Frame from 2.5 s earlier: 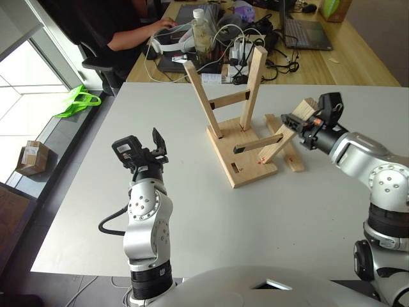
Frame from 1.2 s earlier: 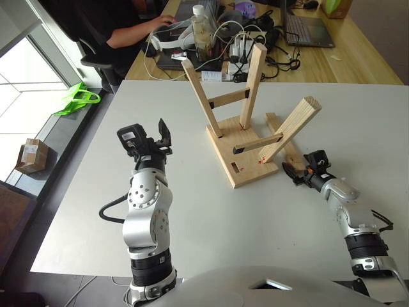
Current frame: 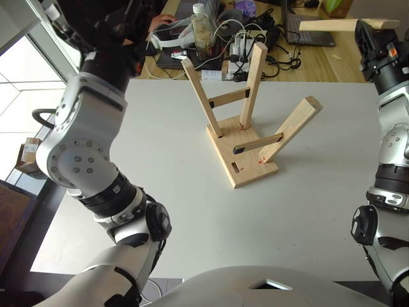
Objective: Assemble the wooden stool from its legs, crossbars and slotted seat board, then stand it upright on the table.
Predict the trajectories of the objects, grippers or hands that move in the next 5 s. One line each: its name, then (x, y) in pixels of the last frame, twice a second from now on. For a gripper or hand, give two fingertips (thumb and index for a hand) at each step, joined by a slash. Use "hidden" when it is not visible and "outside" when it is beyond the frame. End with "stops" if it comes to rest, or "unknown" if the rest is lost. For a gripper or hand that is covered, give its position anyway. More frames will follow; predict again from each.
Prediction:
slotted wooden seat board: (242, 152) (242, 152) (242, 152) (242, 152) (242, 152) (242, 152) (241, 152) (237, 152) (233, 154) (225, 153) (222, 151)
wooden stool leg: (202, 98) (202, 98) (202, 98) (202, 98) (202, 98) (202, 98) (202, 98) (201, 98) (201, 97) (199, 95) (195, 94)
wooden stool leg: (253, 86) (253, 86) (253, 86) (253, 86) (253, 86) (253, 86) (253, 86) (254, 89) (255, 93) (253, 95) (249, 91)
wooden stool leg: (290, 129) (290, 129) (290, 129) (290, 129) (290, 129) (290, 129) (289, 130) (280, 135) (270, 142) (258, 144) (250, 139)
wooden stool leg: (349, 25) (314, 19) (280, 13) (256, 19) (248, 45) (179, 35) (137, 49) (176, 123) (182, 143) (178, 142) (180, 140)
black-tipped wooden crossbar: (258, 144) (258, 144) (258, 144) (258, 144) (258, 144) (258, 144) (256, 144) (246, 146) (235, 149) (222, 148) (215, 145)
left gripper: (118, 0)/(144, 0) (145, 0)/(171, 0) (171, 0)/(198, 0) (187, 4)/(211, 2) (187, 14)/(202, 8) (133, 6)/(144, 3) (107, 26)/(116, 25) (161, 110)/(173, 107) (166, 129)/(177, 127) (165, 131)/(177, 129) (167, 130)/(180, 127)
right gripper: (359, 19)/(367, 20) (341, 12)/(356, 13) (324, 4)/(345, 5) (305, 21)/(329, 12) (286, 72)/(304, 44) (337, 53)/(352, 39) (351, 67)/(367, 63) (272, 156)/(291, 147) (266, 160)/(286, 154) (266, 159)/(287, 152) (267, 155)/(287, 150)

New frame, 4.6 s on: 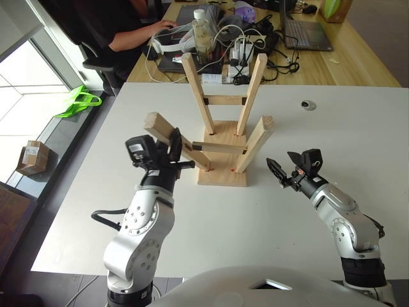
slotted wooden seat board: (223, 153) (222, 150) (222, 151) (222, 152) (225, 152) (227, 152) (221, 153) (215, 155) stops
wooden stool leg: (198, 94) (194, 93) (197, 92) (201, 91) (199, 92) (197, 93) (180, 107) (163, 122) (156, 128) stops
wooden stool leg: (252, 95) (248, 90) (251, 92) (255, 93) (254, 92) (252, 91) (227, 92) (201, 93) (191, 93) stops
wooden stool leg: (255, 144) (249, 138) (252, 141) (256, 143) (259, 143) (263, 142) (261, 130) (259, 117) (258, 113) stops
wooden stool leg: (177, 141) (180, 139) (183, 139) (185, 138) (188, 141) (190, 144) (209, 148) (227, 152) (235, 153) stops
black-tipped wooden crossbar: (225, 100) (221, 97) (224, 98) (228, 98) (226, 98) (225, 98) (206, 105) (187, 112) (180, 115) stops
black-tipped wooden crossbar: (219, 148) (214, 144) (217, 146) (220, 147) (223, 148) (226, 149) (234, 144) (242, 139) (245, 137) stops
left gripper: (165, 130)/(177, 128) (168, 130)/(181, 127) (166, 116)/(181, 112) (165, 102)/(180, 97) (122, 54)/(138, 49) (80, 6)/(96, 0) (135, 59)/(151, 55) (190, 112)/(206, 111) (191, 98)/(208, 96) (144, 52)/(162, 46) (95, 126)/(108, 118)
right gripper: (267, 158)/(287, 152) (267, 155)/(287, 149) (266, 153)/(286, 147) (265, 152)/(286, 146) (272, 147)/(294, 142) (279, 142)/(302, 138) (285, 119)/(311, 115) (292, 96)/(321, 91) (283, 122)/(309, 111) (235, 184)/(249, 167) (227, 178)/(240, 166)

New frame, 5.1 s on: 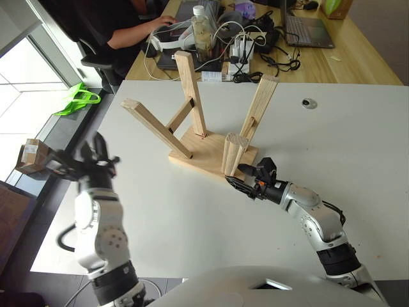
slotted wooden seat board: (213, 156) (224, 140) (235, 123) (248, 122) (251, 125) (250, 125) (248, 123) (247, 122) (247, 103) (230, 87) (180, 113)
wooden stool leg: (157, 128) (203, 95) (250, 63) (281, 75) (285, 77) (284, 77) (283, 75) (282, 74) (286, 68) (273, 62) (218, 69)
wooden stool leg: (191, 93) (225, 96) (258, 99) (276, 113) (280, 115) (279, 114) (278, 113) (277, 113) (272, 110) (255, 106) (223, 108)
wooden stool leg: (258, 113) (274, 123) (289, 132) (293, 151) (297, 155) (296, 154) (294, 153) (292, 152) (279, 147) (253, 141) (226, 139)
wooden stool leg: (235, 153) (262, 126) (289, 98) (308, 116) (313, 120) (312, 119) (309, 119) (307, 118) (308, 114) (303, 120) (288, 161)
black-tipped wooden crossbar: (180, 116) (217, 99) (253, 83) (276, 96) (280, 98) (279, 98) (279, 97) (278, 96) (278, 89) (264, 83) (220, 91)
black-tipped wooden crossbar: (245, 138) (265, 128) (286, 119) (296, 134) (300, 138) (298, 137) (297, 136) (295, 136) (289, 132) (276, 139) (260, 183)
left gripper: (85, 141)/(98, 132) (112, 149)/(124, 142) (139, 157)/(151, 152) (140, 157)/(152, 152) (143, 158)/(155, 153) (144, 158)/(157, 154) (145, 157)/(158, 152) (146, 156)/(158, 151) (145, 155)/(157, 150) (143, 154)/(156, 149) (141, 153)/(154, 148)
right gripper: (225, 177)/(238, 166) (242, 147)/(253, 142) (259, 118)/(268, 118) (272, 124)/(280, 125) (273, 139)/(291, 131) (270, 138)/(290, 130) (270, 124)/(281, 126) (269, 113)/(273, 123) (268, 107)/(278, 105) (272, 102)/(287, 89) (279, 116)/(286, 115)

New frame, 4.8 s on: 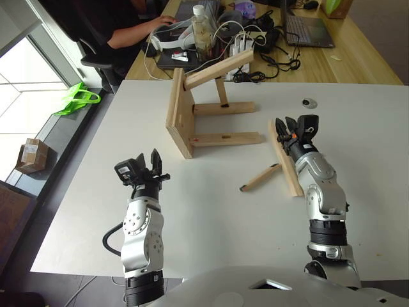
slotted wooden seat board: (180, 113) (180, 113) (180, 113) (180, 113) (180, 113) (180, 113) (180, 113) (180, 112) (175, 106) (169, 100) (169, 100)
black-tipped wooden crossbar: (260, 178) (260, 192) (260, 192) (260, 192) (260, 192) (260, 192) (260, 192) (259, 190) (243, 158) (226, 127) (228, 122)
right gripper: (277, 118)/(286, 116) (281, 113)/(288, 114) (282, 113)/(288, 114) (281, 113)/(287, 114) (281, 112)/(287, 113) (279, 114)/(285, 115) (278, 114)/(285, 116) (277, 114)/(284, 115) (267, 117)/(287, 112) (258, 121)/(290, 110) (256, 122)/(289, 110)
hand on the left: outside outside outside (72, 1)/(68, 3) (81, 1)/(77, 3) (94, 14)/(90, 19) (110, 46)/(114, 53) (140, 95)/(160, 90) (148, 92)/(166, 94) (155, 90)/(171, 97) (153, 88)/(170, 97)
hand on the right: (167, 19)/(176, 21) (167, 19)/(176, 21) (167, 19)/(176, 20) (115, 38)/(124, 47) (118, 93)/(123, 99) (107, 86)/(114, 93) (143, 105)/(153, 113) (252, 184)/(265, 201) (238, 149)/(250, 158) (224, 113)/(235, 115) (223, 109)/(235, 112)

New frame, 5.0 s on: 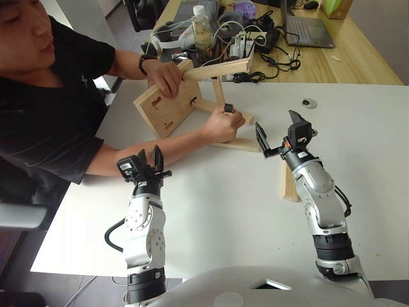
wooden stool leg: (224, 142) (222, 140) (222, 140) (223, 140) (221, 140) (212, 138) (205, 137) (200, 137) (198, 142) stops
wooden stool leg: (291, 164) (291, 164) (270, 139) (248, 115) (228, 97) (217, 104) (176, 95) (141, 93) (128, 114) (148, 85) (197, 82)
black-tipped wooden crossbar: (228, 122) (222, 121) (222, 121) (222, 121) (220, 122) (210, 122) (203, 120) (197, 119) (192, 122) (187, 118) (188, 119)
hand on the left: (153, 88)/(170, 97) (155, 89)/(172, 98) (191, 87)/(200, 107) (226, 85)/(229, 116) (251, 88)/(250, 120) (235, 109)/(245, 106) (181, 94)/(191, 91) (138, 86)/(147, 85) (134, 106)/(144, 111) (156, 77)/(167, 86) (209, 75)/(219, 83)
hand on the right: (223, 109)/(235, 112) (217, 120)/(252, 134) (215, 118)/(244, 129) (213, 116)/(236, 124) (212, 115)/(229, 120) (214, 116)/(224, 120) (206, 114)/(215, 116) (198, 112)/(207, 114) (192, 114)/(202, 116) stops

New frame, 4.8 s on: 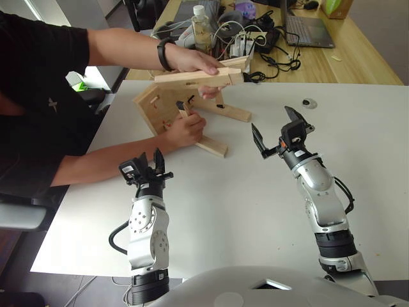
slotted wooden seat board: (166, 98) (166, 98) (166, 98) (166, 98) (166, 98) (166, 98) (166, 97) (167, 97) (167, 97) (170, 97) (176, 99)
wooden stool leg: (215, 68) (215, 68) (215, 68) (215, 68) (215, 68) (215, 68) (215, 68) (215, 68) (215, 68) (218, 68) (224, 68)
wooden stool leg: (220, 109) (220, 109) (220, 109) (220, 109) (220, 109) (220, 109) (220, 109) (220, 109) (220, 109) (223, 109) (229, 109)
wooden stool leg: (196, 139) (196, 139) (196, 139) (196, 139) (196, 139) (196, 139) (196, 139) (196, 139) (199, 138) (201, 139) (207, 142)
wooden stool leg: (199, 79) (194, 88) (189, 97) (188, 103) (190, 106) (189, 106) (188, 106) (186, 107) (189, 104) (192, 105) (200, 108)
black-tipped wooden crossbar: (217, 91) (217, 91) (217, 91) (217, 91) (217, 91) (217, 91) (217, 91) (217, 91) (217, 91) (220, 90) (226, 91)
black-tipped wooden crossbar: (187, 118) (189, 119) (190, 120) (192, 121) (193, 121) (194, 122) (194, 122) (194, 122) (196, 122) (198, 124) (203, 126)
left gripper: (144, 152)/(157, 148) (144, 152)/(157, 148) (144, 152)/(158, 148) (145, 150)/(158, 147) (148, 148)/(160, 144) (150, 145)/(162, 141) stops
right gripper: (252, 123)/(284, 106) (252, 124)/(284, 107) (251, 125)/(284, 107) (251, 125)/(284, 107) (251, 125)/(284, 106) (250, 128)/(282, 108) (248, 130)/(280, 111) (248, 130)/(279, 110) (247, 130)/(279, 110) (248, 131)/(279, 110) (251, 125)/(285, 100)
hand on the left: (217, 72)/(224, 80) (196, 81)/(212, 88) (176, 90)/(201, 95) (165, 99)/(193, 101) (168, 110)/(190, 103) (182, 114)/(207, 108) (190, 113)/(219, 111) (168, 95)/(185, 97) (163, 86)/(175, 93) (165, 83)/(177, 92) (168, 88)/(182, 95)
hand on the right: (189, 113)/(198, 115) (190, 114)/(200, 117) (192, 116)/(201, 119) (193, 117)/(202, 120) (194, 119)/(204, 122) (194, 119)/(204, 122) (191, 119)/(202, 121) (176, 117)/(196, 119) (190, 100)/(203, 116) (195, 97)/(205, 117) (205, 111)/(211, 122)

